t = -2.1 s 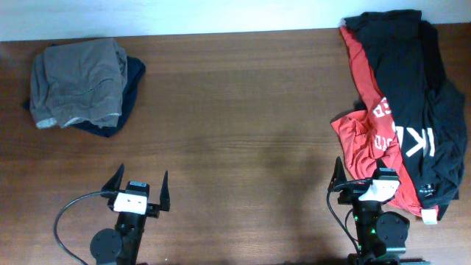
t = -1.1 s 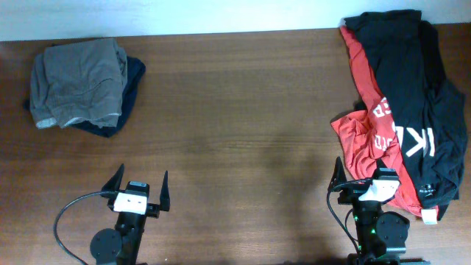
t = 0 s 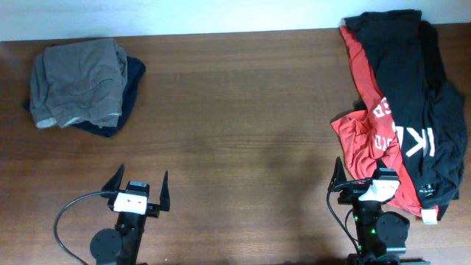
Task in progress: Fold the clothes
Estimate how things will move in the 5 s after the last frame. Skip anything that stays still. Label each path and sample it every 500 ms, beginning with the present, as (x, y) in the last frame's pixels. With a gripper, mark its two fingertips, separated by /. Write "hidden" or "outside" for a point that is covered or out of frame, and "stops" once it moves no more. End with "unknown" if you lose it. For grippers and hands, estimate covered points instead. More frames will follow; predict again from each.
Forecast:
dark T-shirt with white lettering: (416, 107) (416, 107) (416, 107) (416, 107) (416, 107) (416, 107) (416, 107) (416, 107) (416, 107) (413, 92) (368, 85)
robot's left gripper: (125, 167)/(165, 174) (125, 167)/(165, 173) (128, 162)/(168, 172) (121, 111)/(160, 120) (136, 87)/(169, 93) (144, 91)/(174, 96) (161, 92)/(190, 99) (166, 89)/(195, 98) (166, 89)/(194, 97) (167, 88)/(194, 97) (144, 76)/(173, 83)
robot's right gripper: (340, 158)/(378, 160) (343, 154)/(383, 156) (365, 140)/(413, 142) (364, 89)/(413, 89) (344, 79)/(384, 80) (421, 105)/(447, 127) (424, 124)/(442, 139) (424, 131)/(438, 141) (430, 137)/(430, 137) (425, 99)/(426, 99) (328, 63)/(328, 63)

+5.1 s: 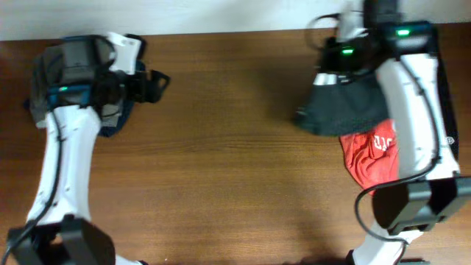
dark T-shirt with white lettering: (361, 85) (274, 104) (261, 110) (252, 119) (252, 120) (252, 120) (252, 120) (260, 118) (273, 114) (286, 111) (275, 114)
robot's left gripper: (135, 74)/(164, 80) (99, 81)/(130, 82) (97, 81)/(128, 82) (96, 81)/(128, 82) (131, 87)/(157, 90) (137, 89)/(163, 92) (137, 89)/(162, 92) (136, 85)/(161, 88) (126, 63)/(155, 69) (146, 62)/(175, 74) (132, 57)/(166, 72)
robot's right gripper: (311, 63)/(311, 63) (229, 88)/(229, 88) (188, 121)/(193, 119) (222, 95)/(255, 87) (309, 72)/(329, 76) (316, 87)/(334, 90) (320, 91)/(330, 93) (319, 93)/(319, 93) (341, 34)/(341, 34) (350, 27)/(350, 27) (306, 1)/(306, 1)

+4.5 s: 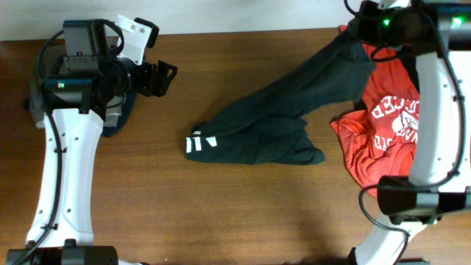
dark T-shirt with white lettering: (287, 110) (275, 114) (262, 118) (262, 115) (262, 115) (262, 115) (262, 115) (261, 113) (260, 111) (254, 103) (246, 92)
robot's left gripper: (146, 62)/(175, 74) (132, 58)/(166, 73) (132, 59)/(165, 73) (175, 72)/(202, 89) (258, 94)/(273, 117) (283, 122)/(295, 148) (285, 123)/(295, 143) (275, 118)/(282, 131) (278, 111)/(278, 111) (242, 66)/(242, 66) (205, 18)/(205, 18)
robot's right gripper: (350, 26)/(350, 27) (302, 0)/(303, 0) (279, 13)/(280, 13) (309, 19)/(341, 30) (351, 31)/(384, 46) (351, 34)/(384, 47) (351, 35)/(384, 48) (352, 35)/(385, 48) (352, 36)/(385, 49) (351, 40)/(384, 51) (318, 53)/(352, 58)

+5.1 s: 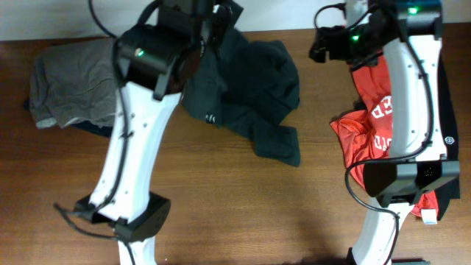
dark T-shirt with white lettering: (244, 88) (238, 93) (238, 94) (237, 90) (236, 70) (237, 67) (210, 115) (212, 137) (234, 140) (242, 141) (242, 141)
robot's left gripper: (202, 9)/(202, 9) (180, 13)/(180, 13) (181, 21)/(181, 21) (178, 23)/(178, 23) outside outside outside (6, 56)/(6, 56) (118, 40)/(118, 40) (147, 47)/(147, 47) (126, 26)/(160, 28)
robot's right gripper: (309, 55)/(343, 58) (281, 74)/(311, 64) (253, 82)/(276, 62) (266, 70)/(266, 70) (316, 35)/(316, 35) (363, 21)/(363, 21) (404, 70)/(404, 70) (392, 73)/(392, 73) (328, 61)/(328, 61) (300, 55)/(301, 55) (286, 32)/(314, 25)

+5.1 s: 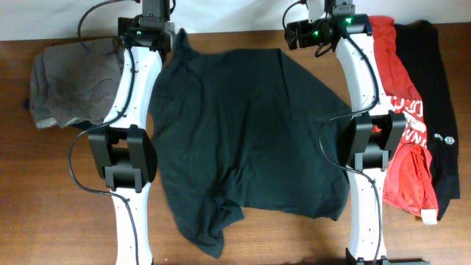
dark T-shirt with white lettering: (241, 141) (241, 141) (241, 141) (241, 140) (242, 138) (243, 135) (244, 135) (244, 135) (244, 134) (246, 134) (248, 132)
robot's left gripper: (124, 30)/(159, 32) (139, 62)/(173, 65) (155, 73)/(188, 76) (159, 75)/(192, 78) (163, 79)/(195, 83) stops
robot's right gripper: (286, 37)/(315, 32) (295, 80)/(316, 79) (282, 106)/(300, 104) (288, 107)/(301, 106) (307, 105)/(307, 105) (310, 97)/(312, 97) (309, 98)/(313, 97) (309, 98)/(314, 98) (311, 99)/(312, 98) (314, 92)/(314, 92) (336, 46)/(336, 46)

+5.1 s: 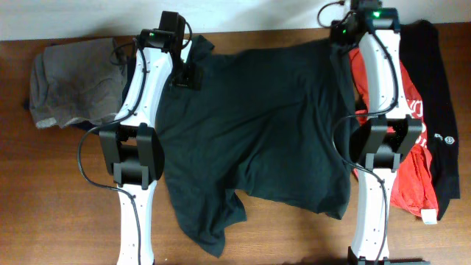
dark T-shirt with white lettering: (249, 132) (251, 130) (251, 131) (251, 131) (251, 131) (240, 132) stops
robot's left gripper: (165, 79)/(197, 83) (165, 79)/(197, 83) (156, 82)/(188, 85) (183, 95)/(188, 96) (182, 97)/(187, 98) (152, 95)/(157, 95) (151, 89)/(162, 90) (177, 51)/(196, 55) (183, 53)/(195, 56) (187, 56)/(187, 56) (180, 43)/(180, 43)
robot's right gripper: (343, 37)/(343, 37) (346, 29)/(352, 30) (338, 54)/(364, 60) (327, 67)/(328, 67) (327, 70)/(327, 70) (327, 70)/(328, 70) (324, 64)/(330, 65) (319, 58)/(328, 58) (319, 58)/(328, 59) (319, 58)/(328, 59) (319, 54)/(328, 55)

